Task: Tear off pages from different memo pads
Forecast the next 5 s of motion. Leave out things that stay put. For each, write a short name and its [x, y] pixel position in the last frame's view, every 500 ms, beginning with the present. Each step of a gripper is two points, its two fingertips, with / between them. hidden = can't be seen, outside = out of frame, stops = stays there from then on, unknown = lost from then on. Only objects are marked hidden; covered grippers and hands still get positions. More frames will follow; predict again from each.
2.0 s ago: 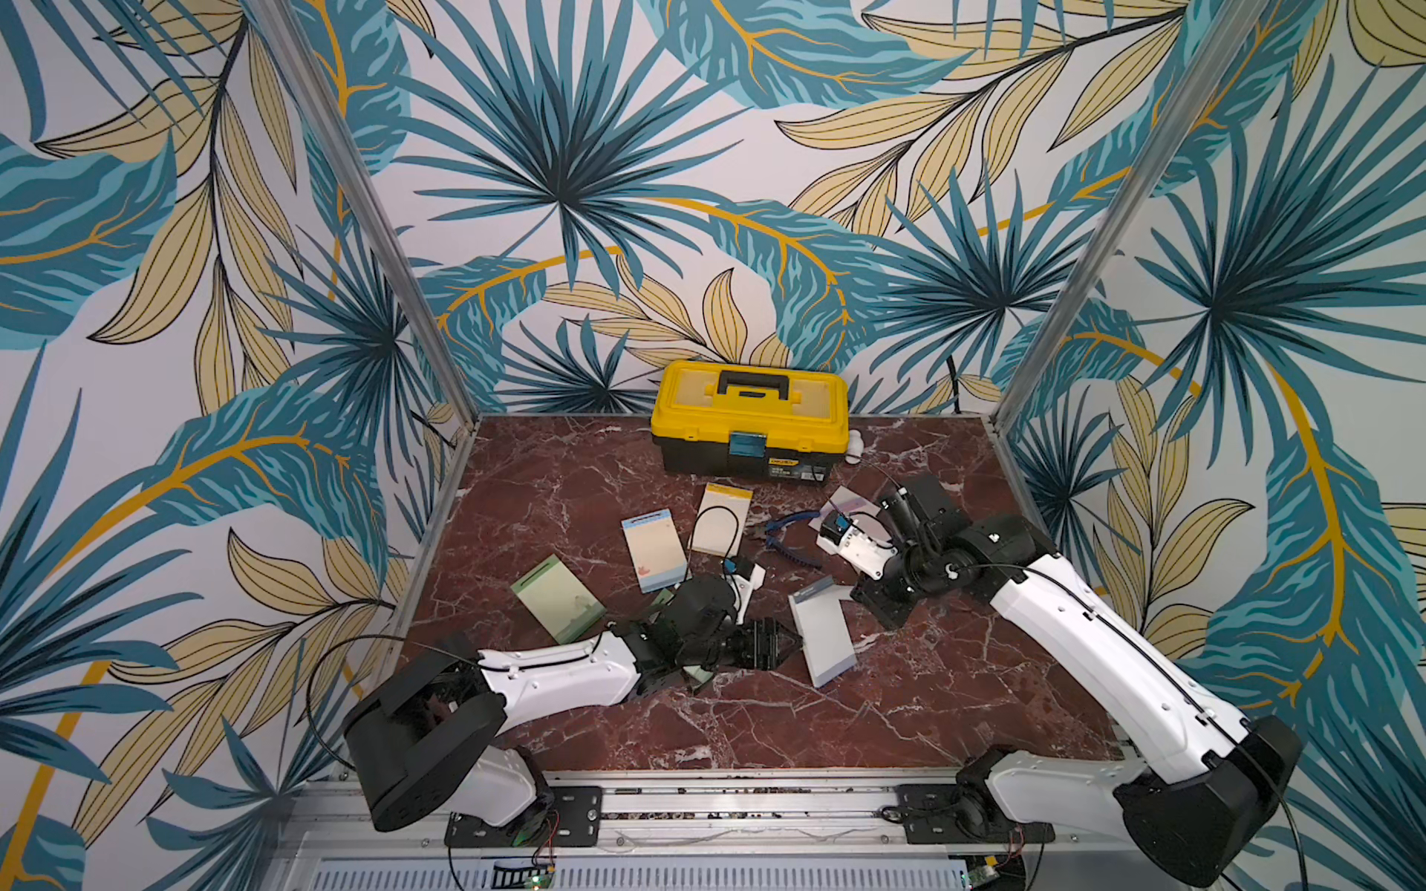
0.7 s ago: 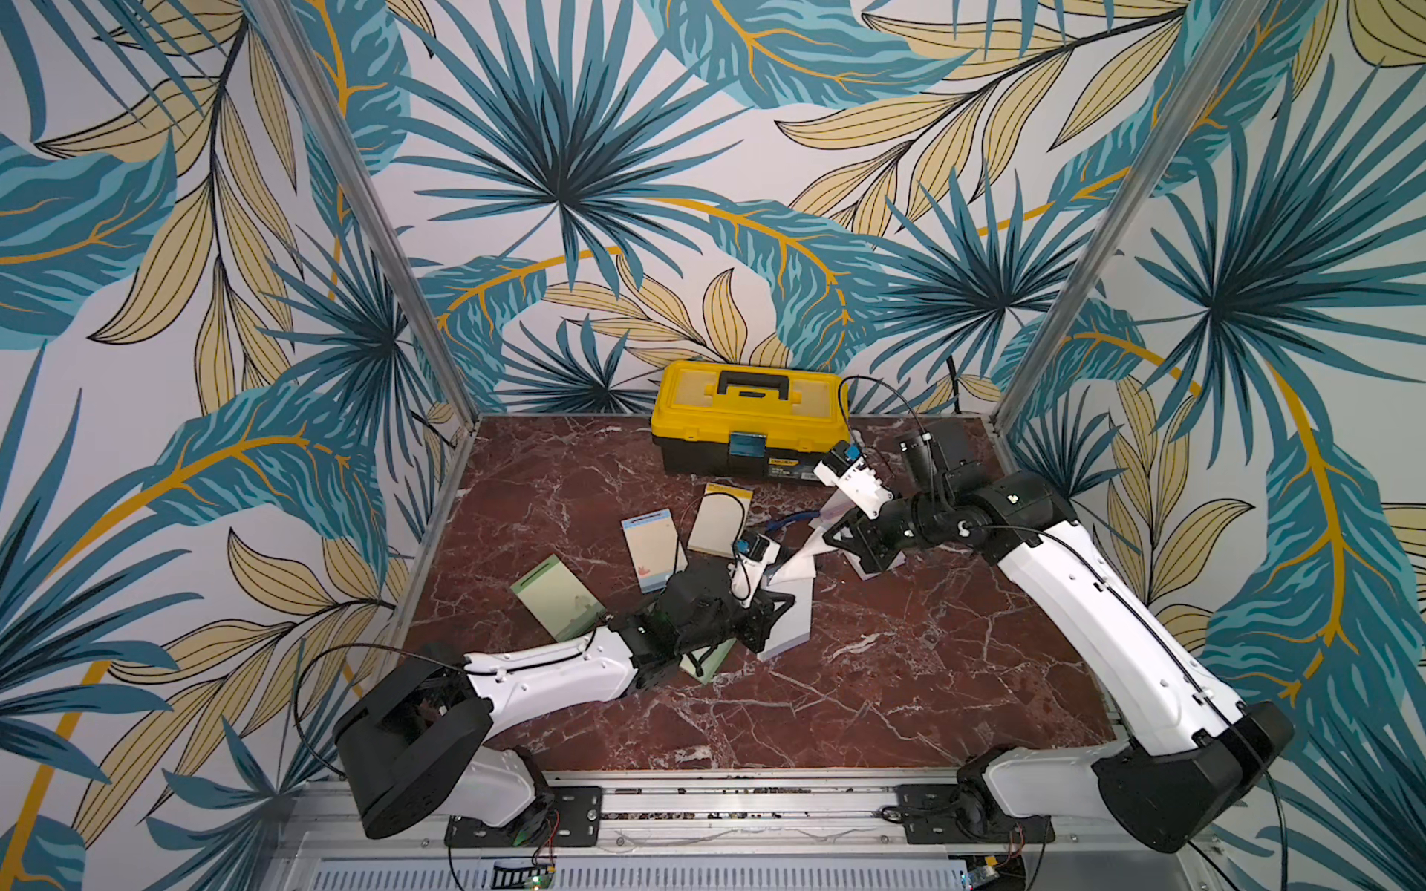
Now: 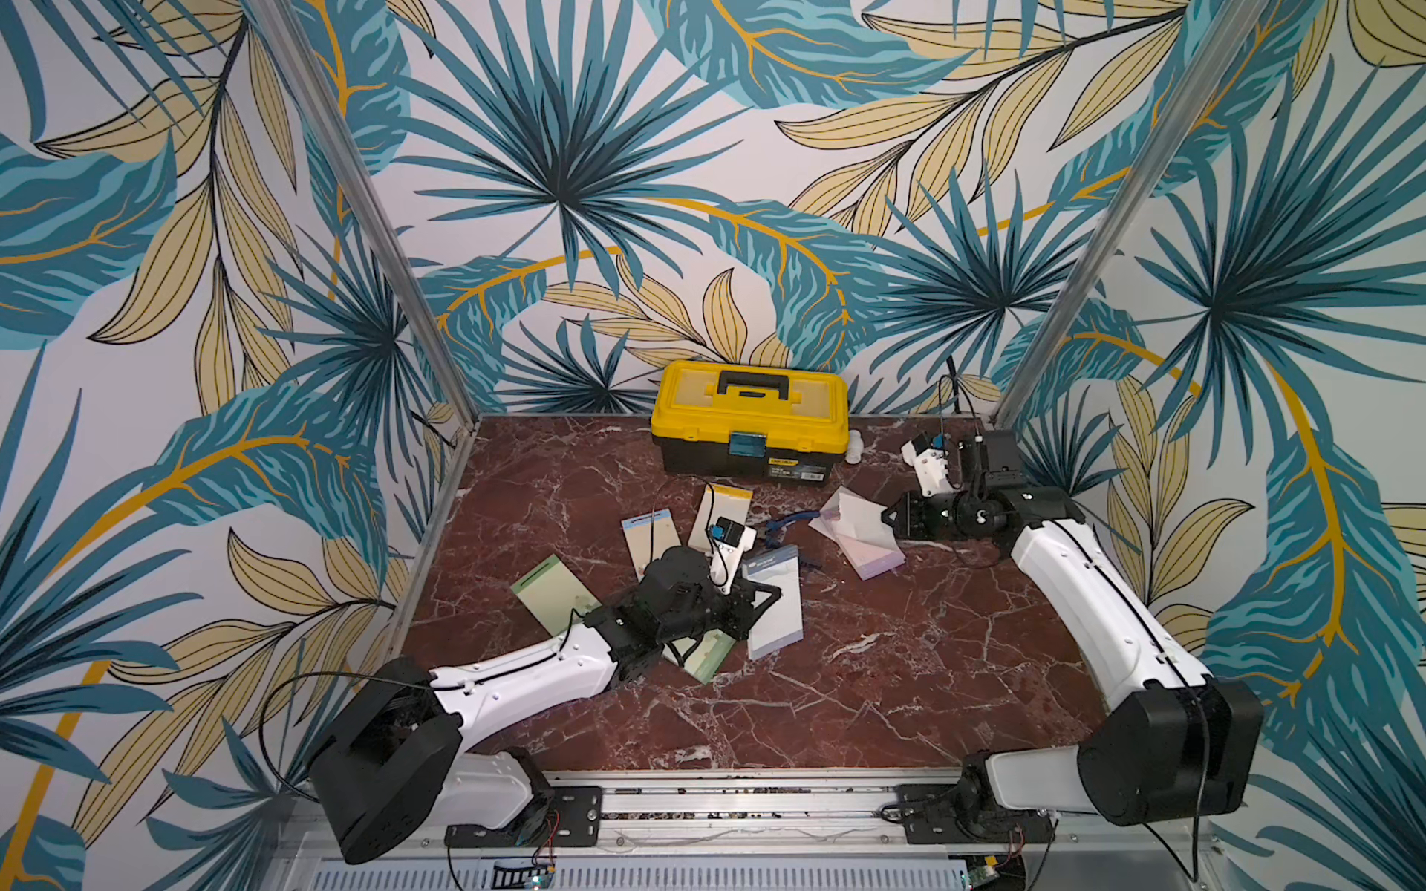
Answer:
blue-grey memo pad: [773, 601] [778, 568] [789, 593] [800, 608] [804, 615] [813, 608] [813, 597] [813, 593] [815, 594] [816, 595] [826, 597]
white memo page: [867, 521] [876, 577] [872, 584] [873, 588] stops
left gripper: [782, 588]/[773, 604] [787, 552]/[780, 564] [800, 575]/[798, 585] [813, 586]/[811, 595] [820, 590]/[816, 599] [827, 586]/[822, 595] [824, 578]/[821, 587] [822, 575]/[820, 584] [825, 577]/[821, 586] [827, 579]/[822, 588] [837, 581]/[833, 590]
right gripper: [880, 515]/[885, 523] [856, 532]/[864, 544] [846, 550]/[884, 588] [811, 570]/[847, 597] [807, 552]/[842, 584] [811, 548]/[842, 579] [848, 554]/[863, 574] [861, 557]/[870, 572] [863, 558]/[872, 574] [863, 562]/[872, 578] [889, 576]/[894, 593]

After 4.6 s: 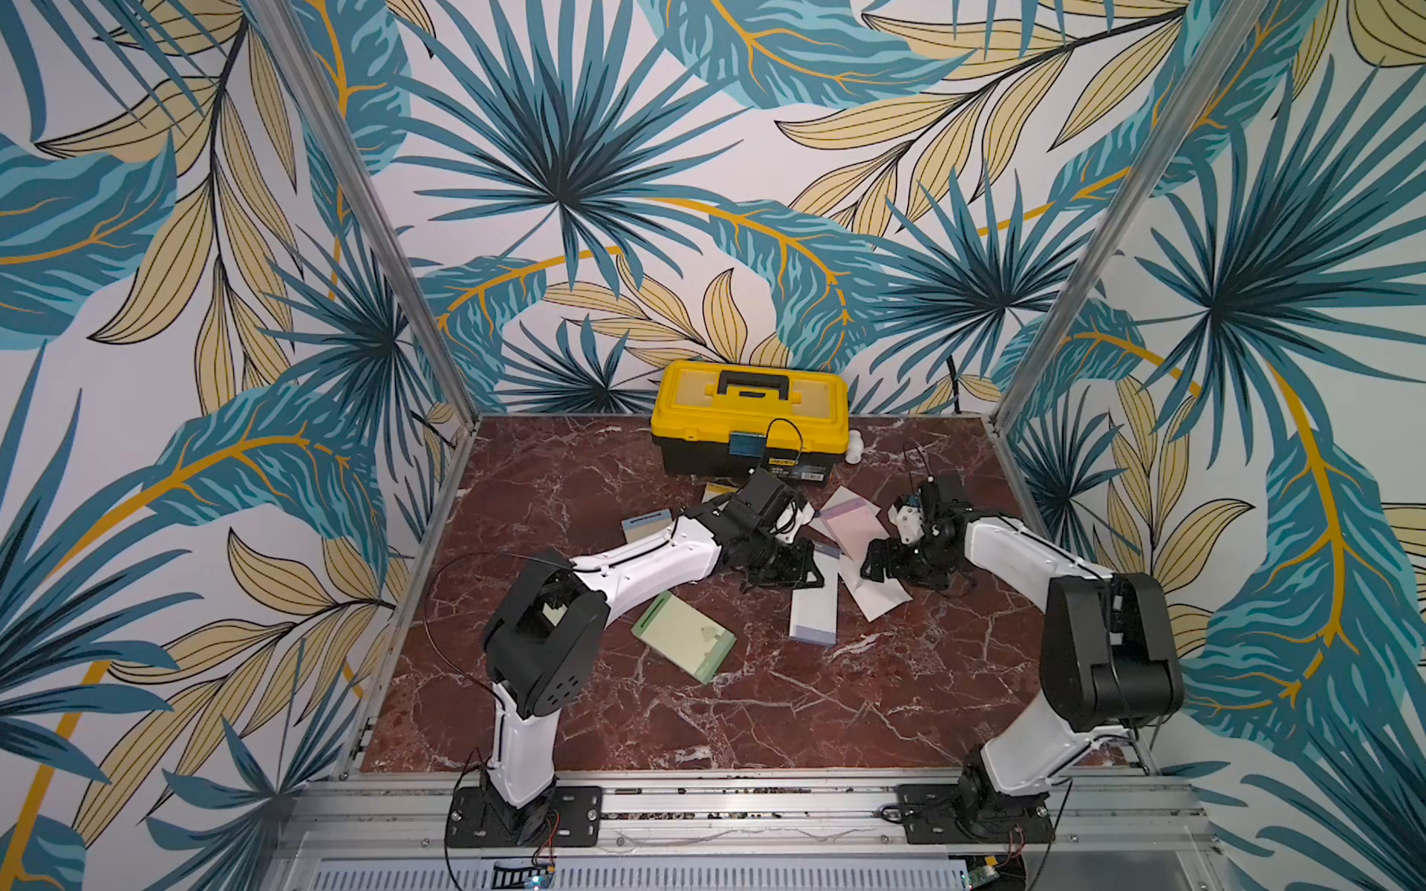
blue-grey memo pad: [816, 595] [829, 597] [855, 609] [865, 629] [862, 642] stops
green memo pad: [684, 635] [684, 635] [684, 635] [684, 635] [685, 635] [689, 635] [692, 635] [718, 638] [749, 642] stops
left gripper: [827, 579]/[822, 588] [840, 581]/[835, 590] [865, 594]/[860, 603] [869, 610]/[864, 620] [831, 617]/[826, 630] [766, 618]/[757, 633] [700, 619]/[689, 636] [712, 619]/[701, 636] [744, 619]/[733, 635] [739, 636]/[731, 650] [732, 647]/[723, 661]
right gripper: [862, 564]/[871, 579] [896, 579]/[900, 597] [909, 567]/[921, 586] [910, 567]/[924, 585] [869, 569]/[888, 586] [787, 577]/[802, 593] [705, 584]/[717, 600] [714, 600]/[725, 618] [746, 617]/[757, 639] stops

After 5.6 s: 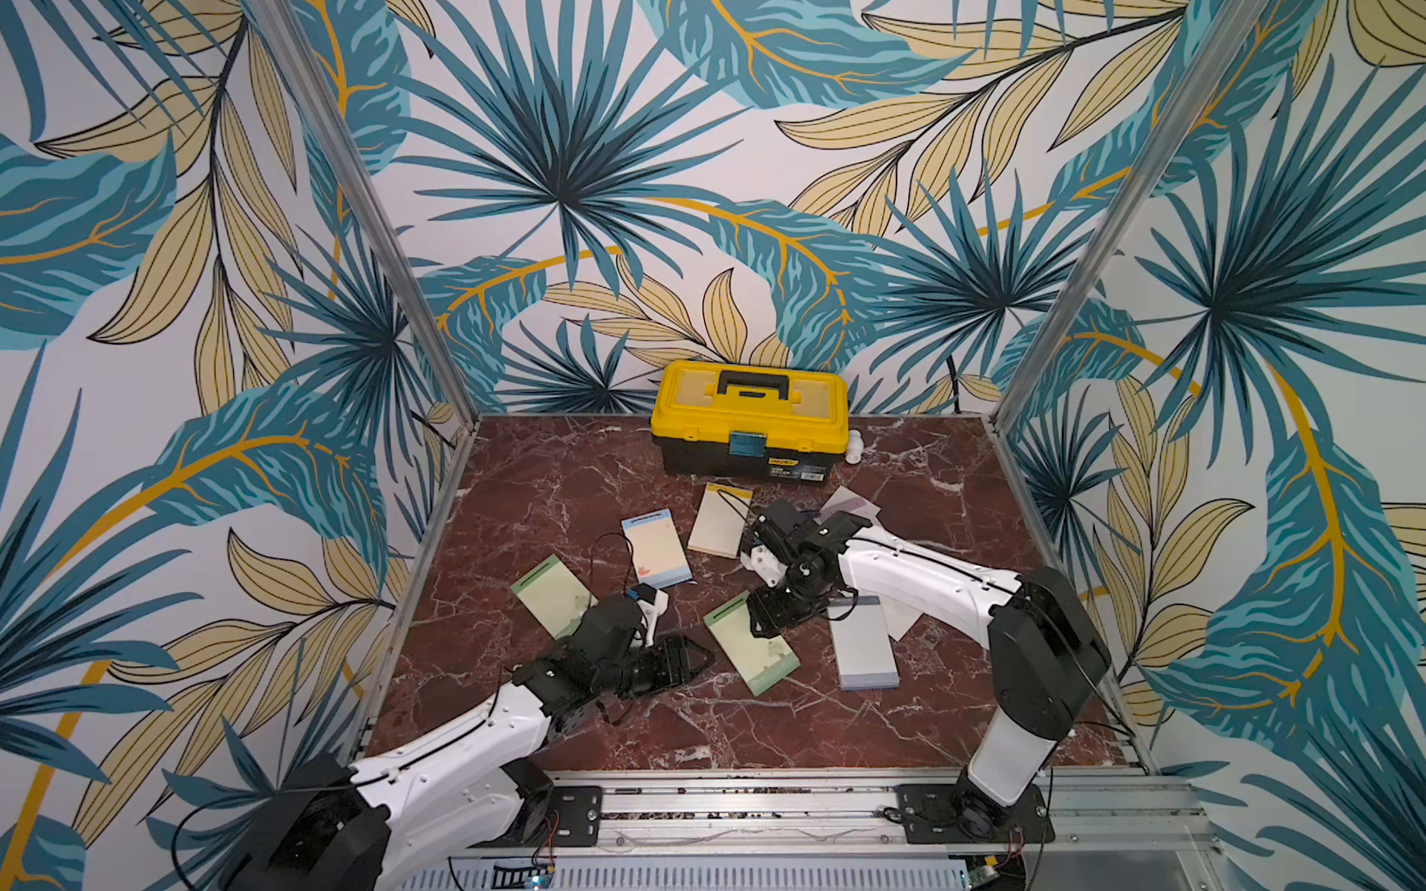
left gripper: [713, 655]/[700, 673] [680, 672]/[666, 691] [675, 674]/[661, 694] [677, 673]/[663, 693] [681, 670]/[668, 689] [689, 667]/[675, 685] [694, 666]/[678, 683] [696, 666]/[680, 681] stops
right gripper: [749, 624]/[762, 637] [726, 652]/[740, 667] [722, 657]/[735, 673] [722, 657]/[735, 673] [722, 656]/[735, 671] [723, 659]/[735, 674] [726, 661]/[738, 676] [729, 659]/[742, 675] stops

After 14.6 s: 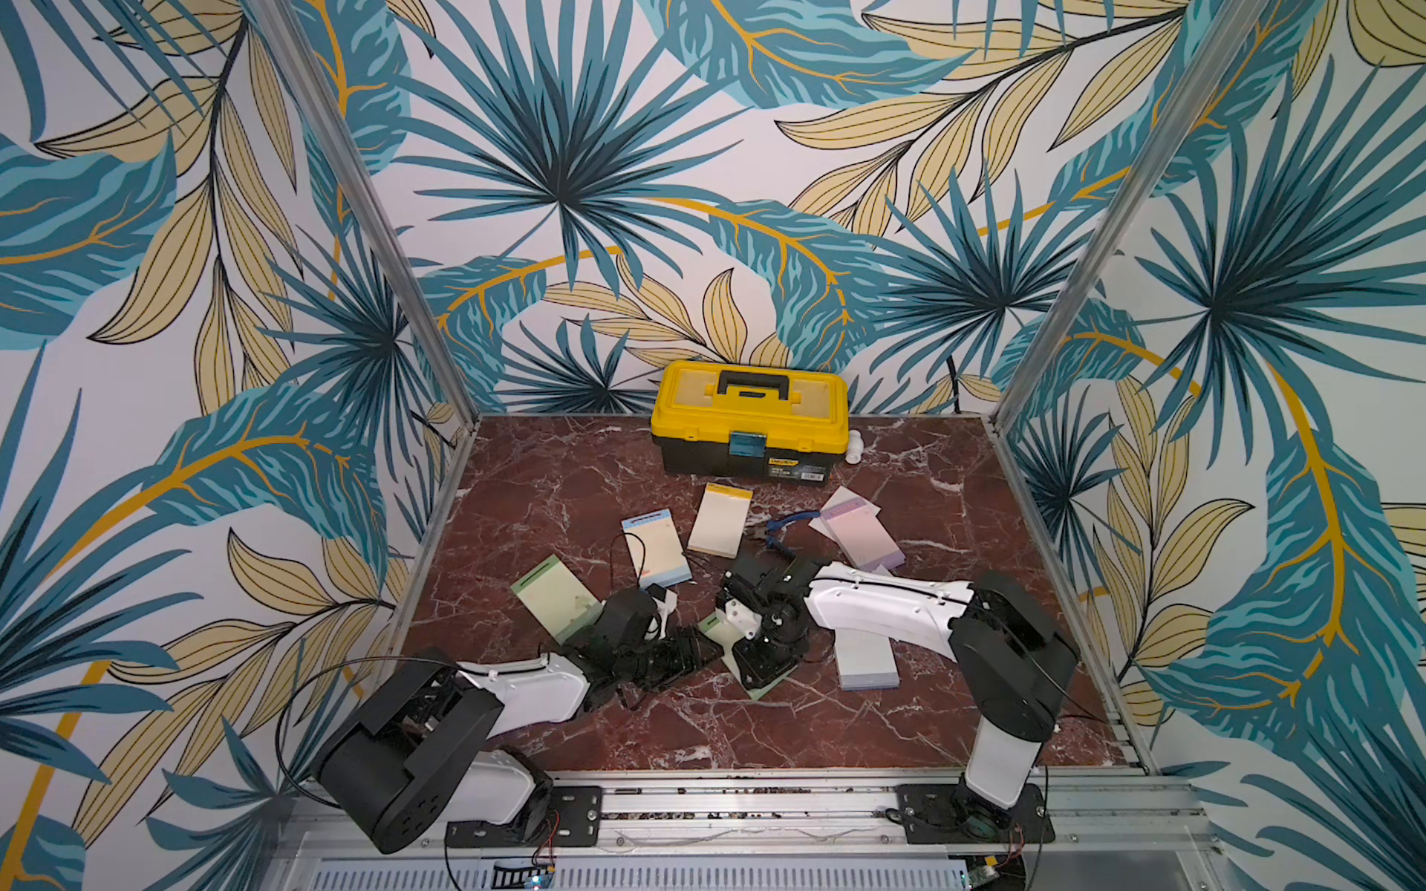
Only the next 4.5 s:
left gripper: [724, 646]/[711, 662] [726, 646]/[712, 662] [719, 650]/[704, 666] [701, 660]/[686, 677] stops

